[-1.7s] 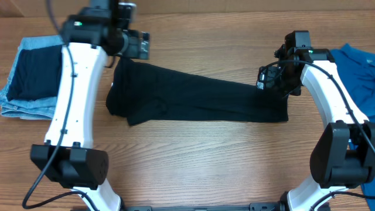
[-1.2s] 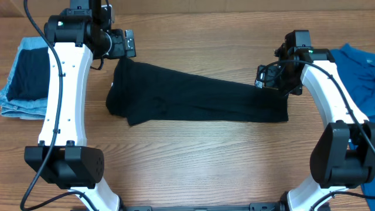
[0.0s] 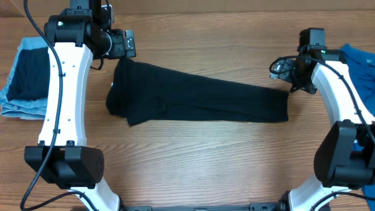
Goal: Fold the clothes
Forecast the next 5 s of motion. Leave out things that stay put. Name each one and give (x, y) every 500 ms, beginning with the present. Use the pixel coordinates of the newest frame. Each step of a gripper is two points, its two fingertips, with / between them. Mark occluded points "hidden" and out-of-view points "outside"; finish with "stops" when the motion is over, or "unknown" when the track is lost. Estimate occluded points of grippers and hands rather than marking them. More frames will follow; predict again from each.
robot's right gripper: (274, 76)/(301, 85) (275, 84)/(304, 91) (275, 83)/(304, 87) (273, 82)/(301, 86) (272, 81)/(301, 86) (272, 81)/(301, 85) (272, 80)/(301, 85) (274, 95)/(301, 102) (266, 102)/(291, 105) (261, 106)/(282, 108) (270, 108)/(273, 108)

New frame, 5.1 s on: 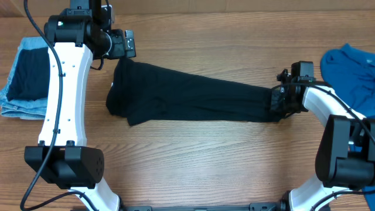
black T-shirt: (186, 97) (193, 93) (197, 89) (189, 90) (180, 91) stops
robot's right gripper: (271, 107)/(271, 107) (287, 84)/(288, 84) (264, 74)/(264, 74) (219, 78)/(220, 78) (197, 88)/(197, 88) (174, 92)/(195, 81) (190, 88)/(191, 87) (178, 90)/(178, 90) (196, 90)/(196, 90) (170, 98)/(170, 98) (187, 87)/(187, 87)

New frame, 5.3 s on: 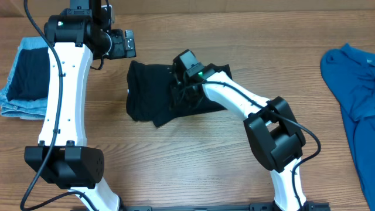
robot's right gripper: (174, 101)/(174, 101) (183, 79)/(183, 79) (177, 85)/(177, 85) (173, 76)/(174, 75) (221, 63)/(224, 63) (250, 59)/(258, 59) (248, 67)/(261, 67) (232, 89)/(245, 87) (223, 90)/(235, 87) (219, 91)/(231, 87) (223, 91)/(226, 90)

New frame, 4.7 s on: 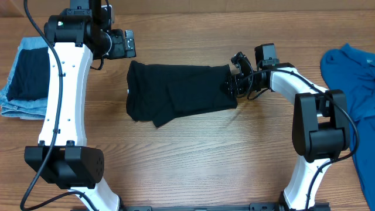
black T-shirt: (179, 91) (179, 91) (206, 80) (215, 75) (195, 79) (187, 80) (186, 79) (184, 78) (174, 81) (172, 80) (206, 74)
robot's left gripper: (99, 54)/(131, 49) (99, 54)/(131, 49) (99, 54)/(131, 49) (99, 54)/(131, 49) (99, 54)/(131, 49) (99, 53)/(131, 48) (111, 51)/(141, 45) (127, 68)/(153, 64) (141, 85)/(141, 85) (144, 92)/(144, 92) (170, 94)/(170, 94)
robot's right gripper: (220, 91)/(229, 87) (225, 91)/(225, 90) (256, 71)/(256, 71) (254, 57)/(255, 57) (208, 65)/(208, 64) (202, 67)/(202, 67) (207, 56)/(207, 56) (200, 56)/(201, 55) (184, 61)/(184, 61) (183, 58)/(184, 58) (251, 58)/(251, 58)

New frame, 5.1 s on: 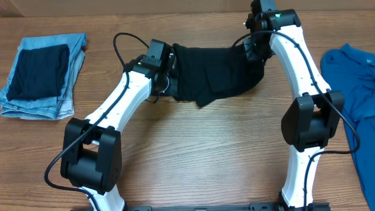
black T-shirt: (214, 72) (205, 73) (186, 75) (178, 78) (180, 79) (197, 77) (211, 75) (210, 75) (208, 75) (202, 76) (195, 77)
robot's left gripper: (170, 89)/(170, 89) (166, 84)/(166, 84) (155, 82)/(155, 82) (139, 70)/(139, 70) (157, 81)/(157, 81) (165, 81)/(165, 81) (151, 80)/(178, 77) (151, 80)/(178, 77) (151, 80)/(178, 77) (159, 68)/(175, 67) (144, 68)/(144, 68)
robot's right gripper: (255, 58)/(255, 58) (222, 65)/(223, 65) (198, 70)/(198, 70) (178, 79)/(179, 79) (220, 64)/(221, 63) (253, 66)/(254, 65) (253, 67)/(253, 67) (250, 67)/(251, 67) (245, 67)/(245, 67) (226, 61)/(227, 61) (216, 63)/(216, 63)

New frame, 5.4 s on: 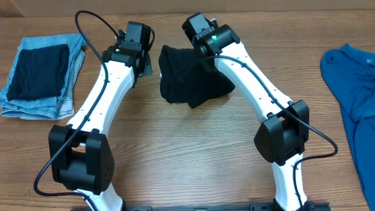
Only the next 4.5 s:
black T-shirt: (195, 76) (218, 72) (219, 71) (205, 73) (192, 78) (182, 83) (183, 81) (183, 80) (186, 79) (186, 79)
robot's left gripper: (131, 69)/(131, 69) (130, 71)/(130, 71) (130, 72)/(130, 72) (130, 72)/(130, 72) (130, 72)/(130, 72) (130, 72)/(130, 72) (136, 74)/(142, 73) (166, 87)/(176, 83) (170, 88)/(181, 83) (170, 91)/(184, 87)
robot's right gripper: (227, 58)/(228, 58) (270, 52)/(271, 51) (225, 58)/(225, 57) (202, 71)/(202, 70) (187, 76)/(187, 75) (175, 84)/(181, 81) (163, 97)/(179, 89) (216, 61)/(236, 56) (225, 60)/(247, 56) (225, 62)/(247, 57)

